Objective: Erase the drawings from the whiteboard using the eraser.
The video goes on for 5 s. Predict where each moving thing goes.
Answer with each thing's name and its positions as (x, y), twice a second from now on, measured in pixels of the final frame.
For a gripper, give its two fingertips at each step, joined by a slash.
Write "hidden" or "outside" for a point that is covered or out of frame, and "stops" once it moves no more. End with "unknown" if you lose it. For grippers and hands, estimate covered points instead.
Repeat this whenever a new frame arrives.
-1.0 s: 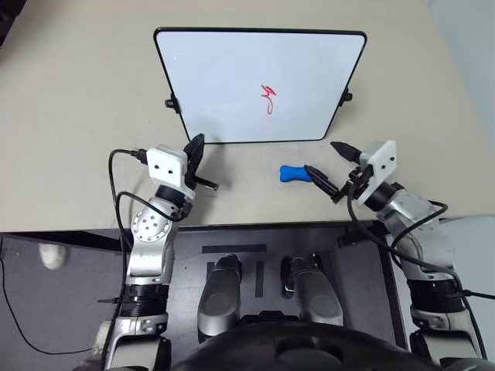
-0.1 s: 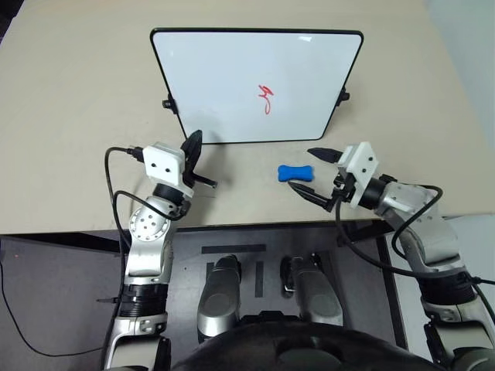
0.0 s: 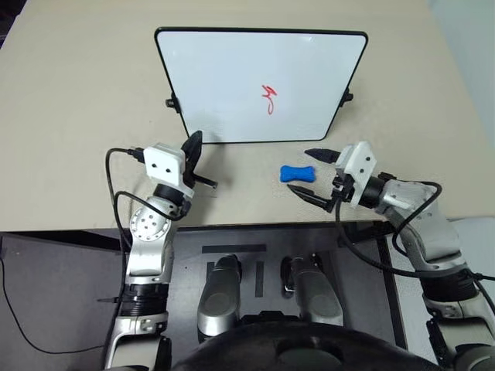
blue bone-shaped eraser: (296, 173) (296, 171) (296, 169) (288, 162) (277, 143) (275, 121) (272, 98) (274, 102) (282, 70) (275, 116) (285, 131)
right gripper: (305, 151)/(287, 185) (300, 164)/(288, 199) (296, 164)/(288, 191) (288, 160)/(284, 171) (278, 144)/(275, 150) (275, 122)/(273, 128) (271, 100)/(270, 107) (273, 104)/(271, 110) (281, 73)/(278, 80) (274, 117)/(272, 124) (284, 132)/(282, 138)

